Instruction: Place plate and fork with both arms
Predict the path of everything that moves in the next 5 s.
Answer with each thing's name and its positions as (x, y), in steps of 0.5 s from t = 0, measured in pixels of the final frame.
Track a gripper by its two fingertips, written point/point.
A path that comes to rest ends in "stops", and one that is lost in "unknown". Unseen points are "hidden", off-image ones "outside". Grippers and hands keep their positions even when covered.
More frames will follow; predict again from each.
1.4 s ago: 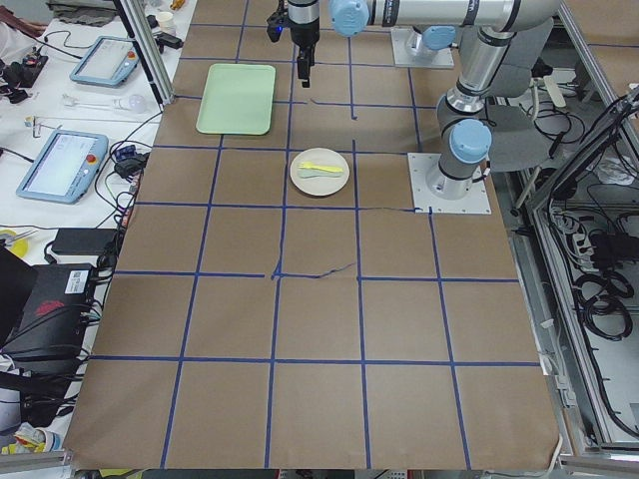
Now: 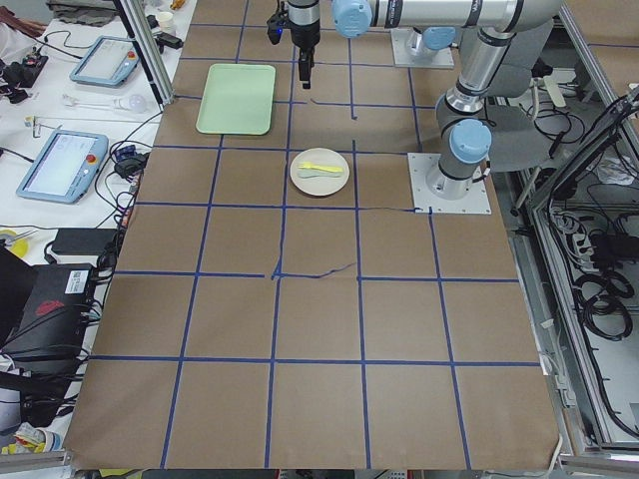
white round plate: (319, 172) (319, 172) (319, 172) (319, 172) (319, 172) (319, 172) (319, 172) (319, 171) (314, 168) (309, 164) (298, 156)
yellow plastic fork: (321, 167) (321, 167) (321, 167) (321, 167) (321, 167) (321, 167) (321, 167) (320, 166) (316, 164) (311, 161) (300, 153)
pale green spoon: (319, 174) (319, 174) (319, 174) (319, 174) (319, 174) (319, 174) (319, 174) (319, 173) (315, 171) (310, 168) (299, 160)
robot's left gripper: (307, 90)/(310, 70) (305, 94)/(306, 74) (303, 94)/(304, 74) (303, 123)/(301, 101) (303, 165)/(300, 142) (310, 201)/(308, 177) (315, 201)/(313, 182) (318, 202)/(315, 183) (317, 194)/(317, 190) (315, 190)/(315, 189) (295, 183)/(295, 182)

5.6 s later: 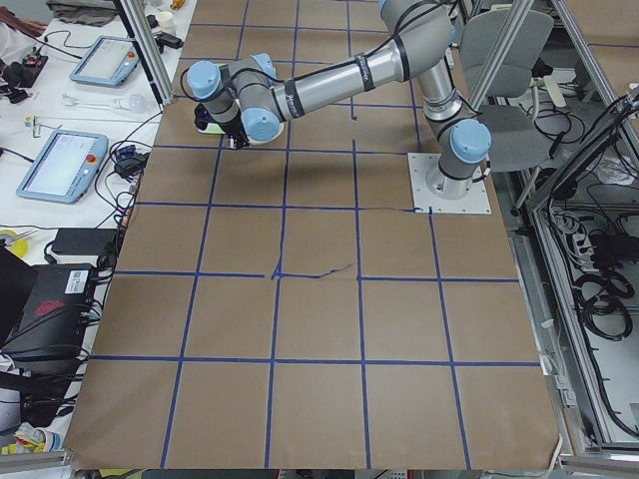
white round plate: (257, 122) (246, 99) (242, 89) stops
yellow plastic fork: (259, 120) (248, 98) (244, 88) stops
pale green spoon: (259, 126) (248, 104) (245, 94) stops
robot's left gripper: (249, 147)/(249, 146) (229, 117)/(230, 116) (232, 107)/(233, 106) (233, 109)/(234, 108) (234, 110)/(235, 108) (225, 106)/(235, 89) (228, 118)/(236, 96) (254, 107)/(260, 87) (291, 100)/(290, 80) (295, 103)/(294, 84) (295, 103)/(295, 84)
robot's right gripper: outside outside outside outside outside outside outside (267, 26)/(274, 13) (250, 69)/(259, 57) (246, 87)/(256, 75) (246, 91)/(252, 81)

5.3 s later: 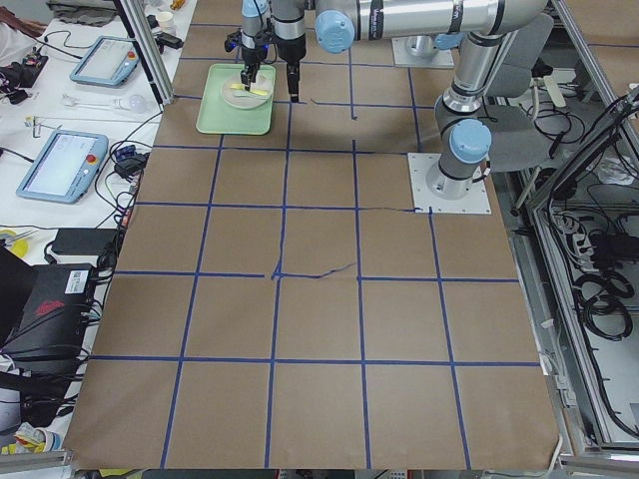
yellow plastic fork: (249, 90) (249, 90) (249, 90) (249, 89) (249, 83) (247, 69) (248, 64) (250, 68) stops
robot's right gripper: (247, 91)/(252, 84) (250, 93)/(255, 86) (252, 96)/(256, 89) (254, 95)/(255, 92) (254, 88)/(255, 85) (252, 71)/(253, 68) (254, 70)/(255, 67) (256, 73)/(257, 70) (256, 74)/(258, 69) (254, 74)/(259, 60) (259, 52)/(264, 38)

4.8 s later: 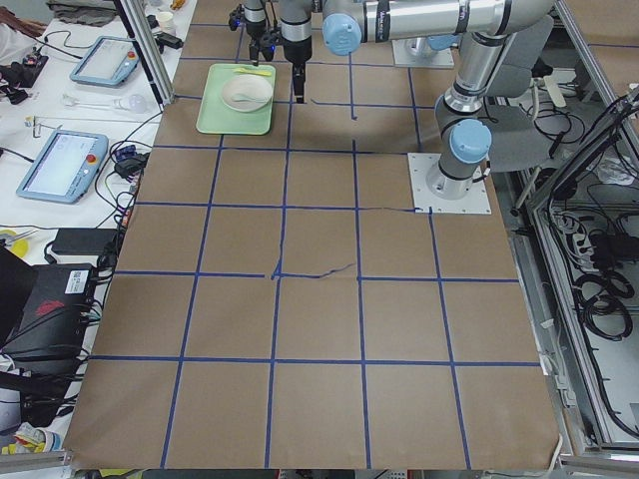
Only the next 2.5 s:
robot's left gripper: (301, 104)/(301, 85) (296, 99)/(297, 79) stops
robot's right gripper: (255, 67)/(260, 53) (262, 35)/(267, 21) (278, 2)/outside outside stops

